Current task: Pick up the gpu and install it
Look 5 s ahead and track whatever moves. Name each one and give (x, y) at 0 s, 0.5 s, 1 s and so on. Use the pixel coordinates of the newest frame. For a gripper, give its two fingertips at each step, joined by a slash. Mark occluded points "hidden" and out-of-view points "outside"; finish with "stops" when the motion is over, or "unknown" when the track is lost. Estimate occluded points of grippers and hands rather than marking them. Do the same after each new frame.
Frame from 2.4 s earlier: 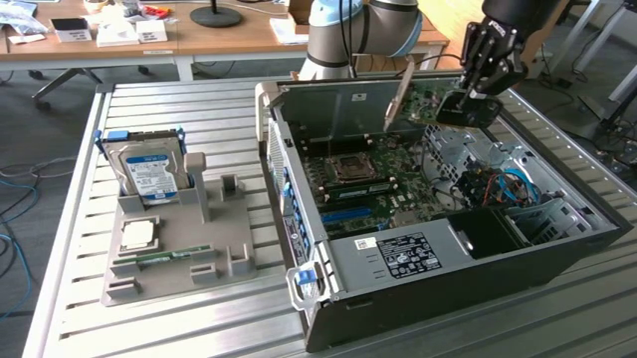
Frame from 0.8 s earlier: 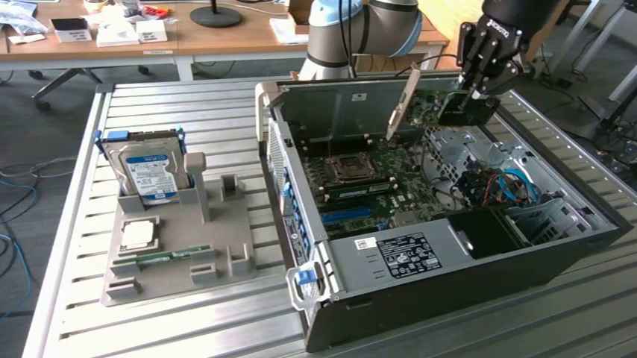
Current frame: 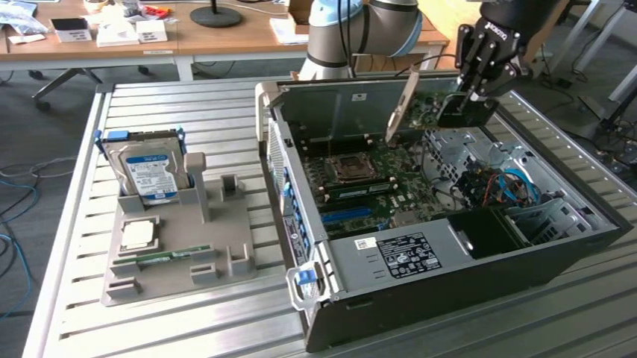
green graphics card with black cooler: (446, 110) (445, 111) (445, 112) (443, 115) (440, 118) (439, 119) stops
gripper: (461, 100)/(467, 107) (460, 101)/(466, 108) (460, 101)/(466, 108) (458, 103)/(464, 111) (455, 107)/(460, 115) (454, 108)/(460, 115) (454, 108)/(460, 115) (453, 110)/(459, 118) stops

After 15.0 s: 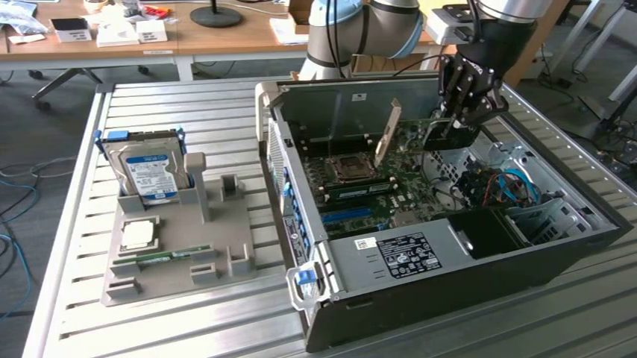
green graphics card with black cooler: (431, 136) (431, 137) (431, 137) (432, 137) (431, 138) (431, 139) (430, 139) (425, 141) (420, 143) (414, 145) (408, 148)
gripper: (446, 125)/(451, 132) (446, 125)/(451, 132) (447, 126)/(452, 133) (447, 126)/(452, 134) (447, 127)/(452, 135) (447, 127)/(452, 135) (446, 128)/(451, 136) (441, 129)/(446, 137) (436, 131)/(441, 139) (432, 134)/(436, 142) (424, 137)/(429, 145)

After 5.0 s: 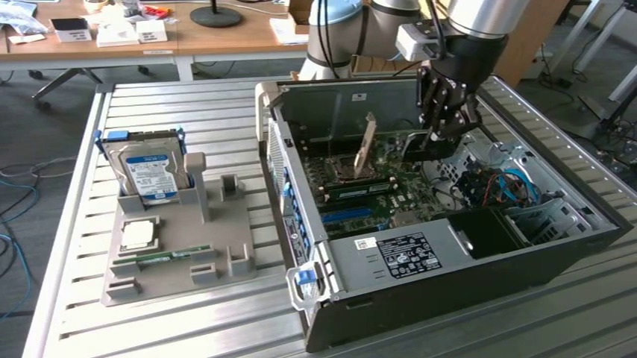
green graphics card with black cooler: (408, 148) (402, 151) (398, 153) (394, 157) (391, 160) (388, 163) (387, 165) (385, 167) (384, 168) (382, 170) (379, 174)
gripper: (424, 137)/(429, 145) (418, 140)/(423, 148) (414, 143)/(418, 151) (410, 147)/(414, 154) (407, 150)/(411, 158) (404, 153)/(408, 161) (402, 156)/(406, 164) (401, 158)/(404, 166) (400, 158)/(404, 166) (398, 159)/(402, 167) (395, 162)/(399, 170)

